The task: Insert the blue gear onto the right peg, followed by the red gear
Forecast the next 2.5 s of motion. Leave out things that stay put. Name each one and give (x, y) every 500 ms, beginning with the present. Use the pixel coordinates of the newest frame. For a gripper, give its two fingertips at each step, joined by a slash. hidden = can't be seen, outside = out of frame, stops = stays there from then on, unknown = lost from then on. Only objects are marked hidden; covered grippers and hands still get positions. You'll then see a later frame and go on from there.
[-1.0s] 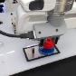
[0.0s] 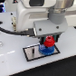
red gear: (50, 41) (49, 40) (49, 40) (49, 39) (49, 43) (48, 45)
gripper: (43, 42)/(53, 40) (42, 44)/(53, 43) (43, 41)/(53, 40) (42, 39)/(52, 38) (42, 43)/(52, 42) (41, 47)/(51, 45)

